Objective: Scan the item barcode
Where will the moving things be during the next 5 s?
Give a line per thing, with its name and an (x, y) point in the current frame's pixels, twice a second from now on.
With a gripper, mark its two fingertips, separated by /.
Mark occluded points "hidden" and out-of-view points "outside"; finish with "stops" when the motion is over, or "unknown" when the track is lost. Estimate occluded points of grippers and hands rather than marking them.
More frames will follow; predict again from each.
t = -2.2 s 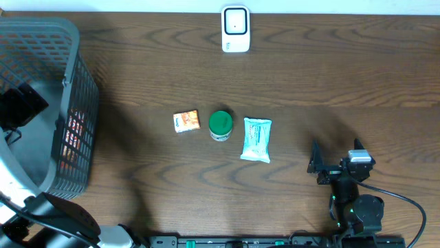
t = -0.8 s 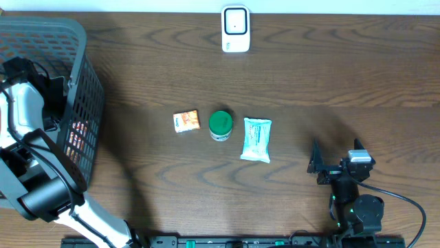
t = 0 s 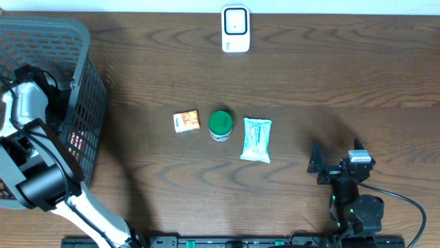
red snack bar: (74, 135) (67, 131) (39, 110) (74, 84) (136, 63) (204, 79) (254, 114) (261, 118) (269, 97) (269, 96) (272, 94)
robot's left gripper: (69, 134)/(90, 129) (70, 129)/(71, 128) (35, 98)/(36, 98) (44, 58)/(46, 58) (148, 55)/(149, 56) (210, 73)/(210, 73) (261, 107)/(261, 107) (268, 109)/(268, 109) (275, 91)/(275, 90) (275, 89)/(275, 88) (274, 84)/(275, 83)
robot's right gripper: (315, 141)/(352, 140) (315, 141)/(352, 140) (315, 141)/(352, 140) (315, 141)/(352, 140) (315, 141)/(352, 140) (315, 141)/(352, 140) (315, 141)/(352, 140) (315, 141)/(352, 140) (300, 146)/(329, 141) (290, 182)/(303, 151) (281, 172)/(298, 148)

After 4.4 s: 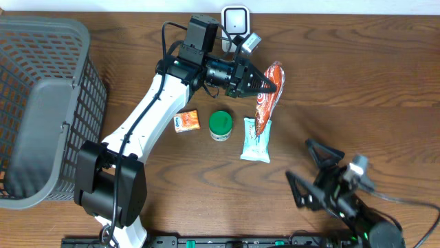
red snack bar: (269, 96) (271, 94) (278, 95) (287, 98) stops
robot's left gripper: (275, 89)/(275, 89) (274, 85)/(275, 85) (280, 85)/(281, 84) (288, 90)/(289, 89) (288, 89)/(289, 88) (287, 89)/(288, 88) (287, 88)/(288, 87) (287, 88)/(288, 87) (290, 91)/(291, 90) (290, 90)/(291, 89) (287, 74)/(295, 66)
robot's right gripper: (290, 171)/(306, 143) (280, 177)/(295, 150) (291, 154)/(316, 138) (286, 138)/(311, 123) (284, 122)/(307, 109) (291, 114)/(302, 107) (296, 110)/(296, 110) (285, 118)/(299, 109) (288, 114)/(300, 107) (293, 107)/(293, 107) (294, 108)/(294, 108)

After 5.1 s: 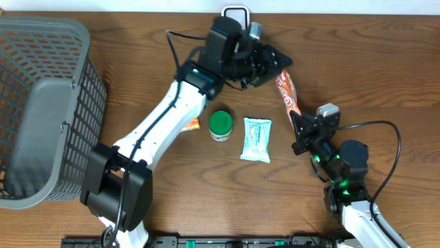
red snack bar: (289, 96) (289, 99) (288, 101) (288, 103) (280, 113) (272, 122) (269, 121) (277, 102) (282, 88) (272, 53) (261, 19)
robot's left gripper: (281, 67)/(290, 59) (270, 43)/(287, 32) (232, 19)/(254, 16) (186, 3)/outside (178, 2)/outside (178, 3)/outside (178, 3)/outside (175, 0)/outside (111, 17)/(152, 11) (86, 42)/(131, 29) (89, 53)/(133, 41)
robot's right gripper: (293, 112)/(293, 112) (307, 107)/(307, 107) (305, 102)/(305, 102) (288, 115)/(288, 115) (271, 132)/(271, 132) (267, 138)/(267, 138) (265, 133)/(265, 133) (282, 118)/(282, 118) (288, 102)/(288, 102) (292, 52)/(292, 52) (263, 23)/(263, 23)

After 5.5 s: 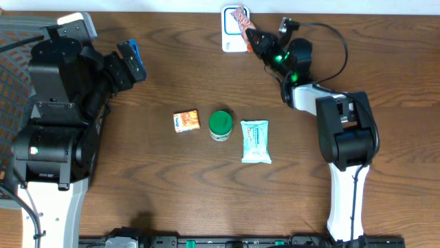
red snack bar: (245, 29) (236, 40) hidden hidden hidden (417, 138) stops
robot's left gripper: (91, 56)/(134, 43) (91, 56)/(134, 44) (91, 57)/(134, 44) (91, 57)/(134, 45) (92, 61)/(135, 49) (92, 61)/(135, 49) (92, 61)/(135, 49) (93, 65)/(136, 53) stops
robot's right gripper: (247, 32)/(247, 32) (244, 45)/(244, 45) (272, 42)/(272, 42) (385, 75)/(385, 75) (421, 100)/(421, 100) (429, 115)/outside (432, 89)/outside (340, 89)/(367, 103) (295, 101)/(331, 102) (274, 108)/(311, 100) (259, 128)/(291, 113)

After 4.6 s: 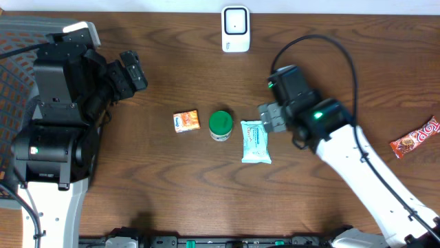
robot's right gripper: (268, 113)/(304, 102) (257, 131)/(288, 115) (245, 148)/(268, 124) (237, 172)/(250, 145) (241, 168)/(256, 144) (240, 161)/(258, 139) (249, 155)/(262, 141) (259, 153)/(259, 153) (258, 144)/(258, 144) (265, 142)/(265, 142) (263, 133)/(263, 133)

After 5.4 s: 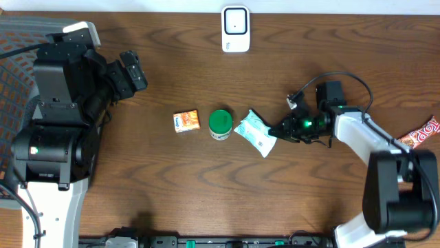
light teal wipes packet: (256, 133) (258, 134) (261, 136) (260, 138) (258, 141) (256, 143) (253, 143) (253, 143) (252, 142) (251, 137) (256, 112)
robot's right gripper: (270, 133)/(270, 133) (267, 130)/(285, 133) (258, 131)/(276, 123) (251, 131)/(265, 122) (254, 140)/(261, 134) (257, 139)/(257, 139) (263, 110)/(264, 109) (248, 133)/(262, 120) (244, 147)/(253, 137) (247, 139)/(248, 139) (256, 108)/(256, 107)

